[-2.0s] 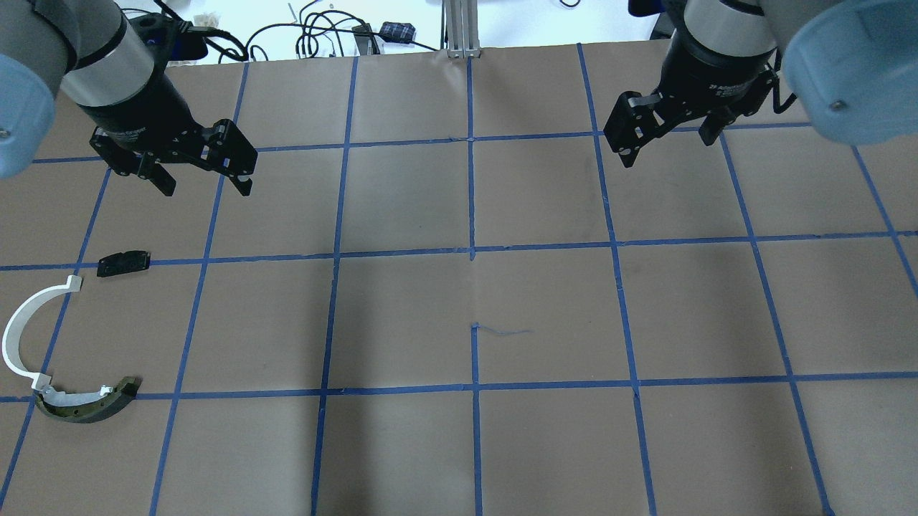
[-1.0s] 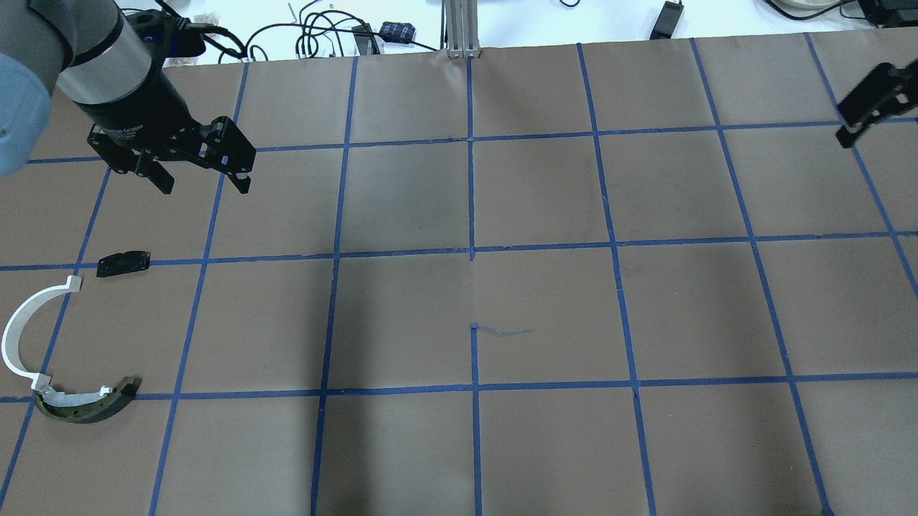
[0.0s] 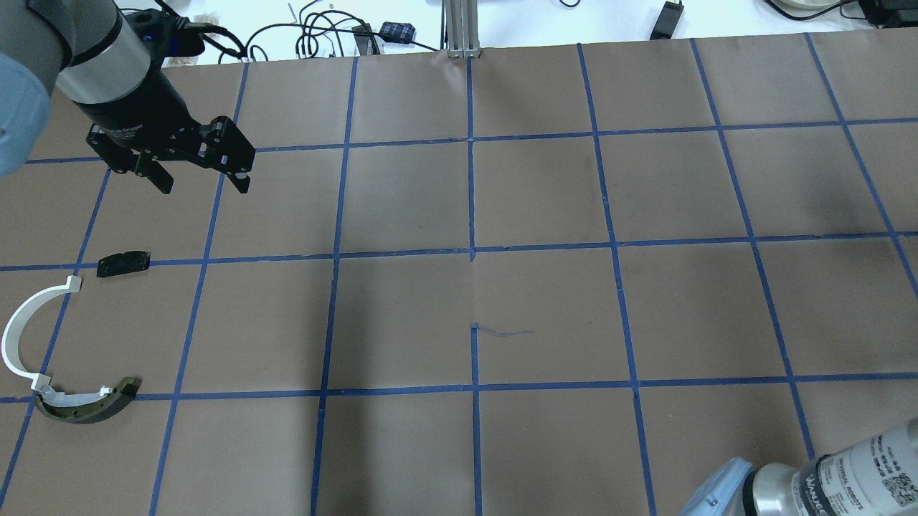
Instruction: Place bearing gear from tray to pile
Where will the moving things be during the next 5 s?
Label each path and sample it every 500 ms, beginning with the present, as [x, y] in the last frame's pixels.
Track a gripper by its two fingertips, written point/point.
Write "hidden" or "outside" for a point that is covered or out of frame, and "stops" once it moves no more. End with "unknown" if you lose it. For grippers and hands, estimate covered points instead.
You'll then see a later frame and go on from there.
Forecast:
small black bearing gear: hidden hidden hidden hidden hidden hidden [888, 218] [646, 217] [526, 249] [464, 280] [448, 288]
robot's left gripper: [175, 188]/[245, 187] [174, 189]/[245, 188] [176, 189]/[246, 188] [178, 190]/[248, 189] [181, 191]/[250, 190] [183, 192]/[253, 191] [184, 191]/[253, 191] [184, 192]/[252, 191] [184, 193]/[253, 192] [186, 193]/[254, 192] [204, 201]/[268, 198]
robot's right gripper: outside outside outside outside outside outside [905, 212]/outside [645, 209]/[660, 208] [477, 272]/[491, 273] [453, 288]/[471, 288] [553, 212]/[603, 203]

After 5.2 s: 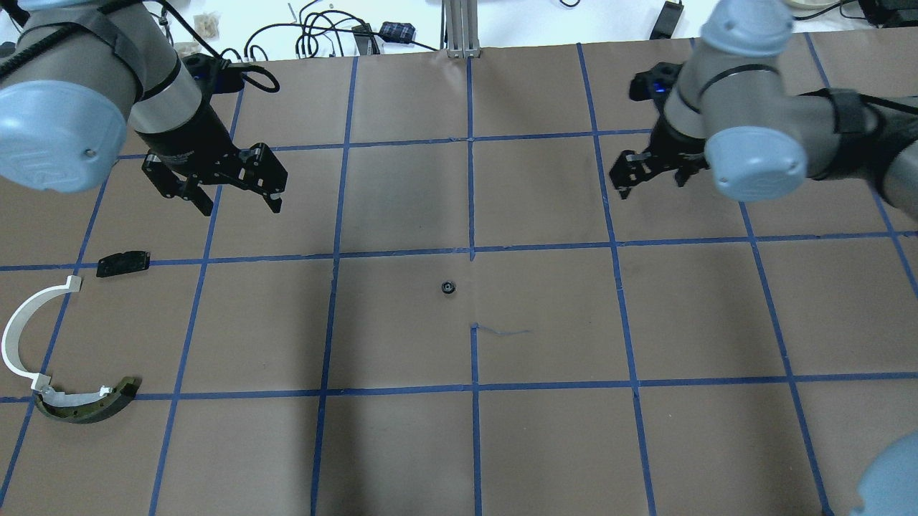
small black bearing gear: [448, 288] [448, 288] [448, 288] [448, 288] [448, 288] [448, 288] [447, 287] [413, 257] [297, 216] [147, 221] [112, 265]
small black bearing gear: hidden hidden hidden hidden hidden hidden hidden hidden [773, 214] [601, 239] [532, 268]
robot's left gripper: [217, 211]/[280, 208] [321, 236]/[378, 235] [392, 257]/[445, 257] [421, 274]/[471, 278] [425, 279]/[470, 282] [430, 285]/[462, 288] [438, 289]/[455, 290] [427, 268]/[440, 269] [298, 204]/[311, 205] [109, 228]/[123, 229] [68, 286]/[80, 286]
robot's right gripper: [635, 193]/[689, 181] [873, 204]/outside outside outside outside outside outside outside [778, 200]/[792, 197] [567, 253]/[582, 250] [485, 304]/[499, 302]

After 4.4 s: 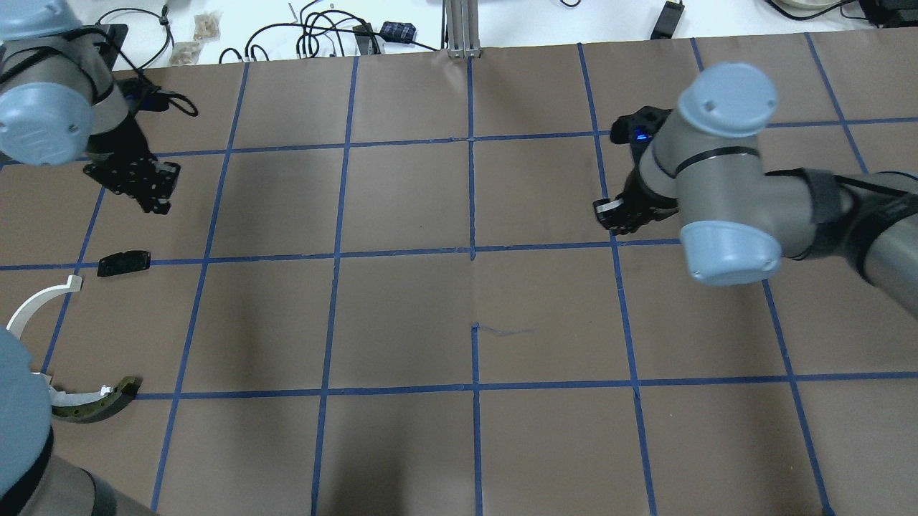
small black bearing gear: [156, 209] [121, 253] [87, 297] [96, 315] [96, 315] [96, 315] [96, 315] [96, 315] hidden hidden hidden
small black bearing gear: [620, 231] [551, 260] [482, 289] [463, 297] stops
robot's left gripper: [150, 211]/[164, 213] [64, 272]/[78, 272] [74, 305]/[87, 304] [77, 311]/[92, 311] [63, 289]/[108, 290] [176, 219]/[225, 220] [325, 221]/[375, 224] [404, 265]/[455, 264] [426, 286]/[476, 286] [438, 296]/[484, 296] [447, 299]/[468, 300]
robot's right gripper: [619, 231]/[633, 229] [491, 298]/[505, 296] [477, 298]/[490, 296] [468, 292]/[490, 289] [511, 197]/[565, 185] [575, 121]/[642, 106] [604, 114]/[674, 93] [631, 120]/[707, 106] [651, 120]/[730, 110] stops

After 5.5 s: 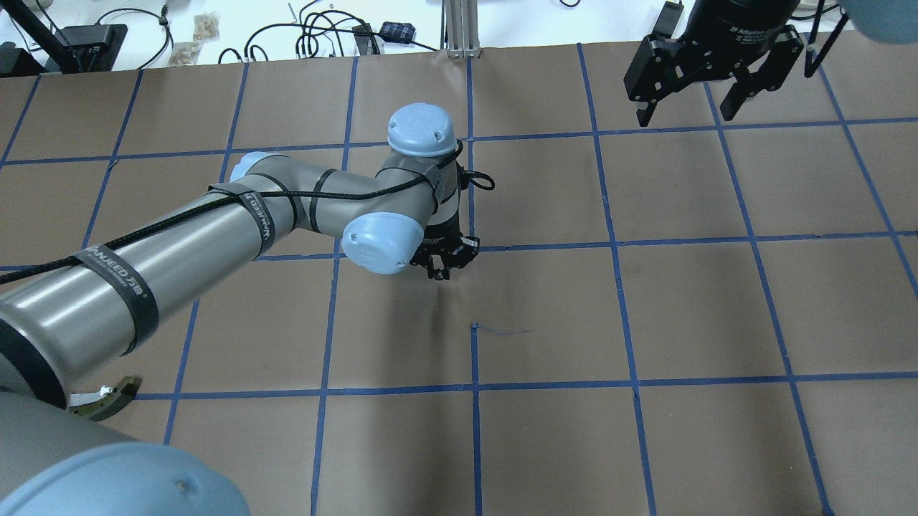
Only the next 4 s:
small black bearing gear: [439, 275] [289, 225] [192, 254] [100, 291] [102, 305] [108, 311] stops
robot's left gripper: [434, 277]/[447, 278] [287, 221]/[300, 223] [131, 242]/[144, 245] [95, 291]/[108, 292] [96, 307]/[108, 308] [98, 312]/[111, 313] [77, 304]/[119, 306] [78, 232]/[133, 231] [143, 171]/[207, 167]

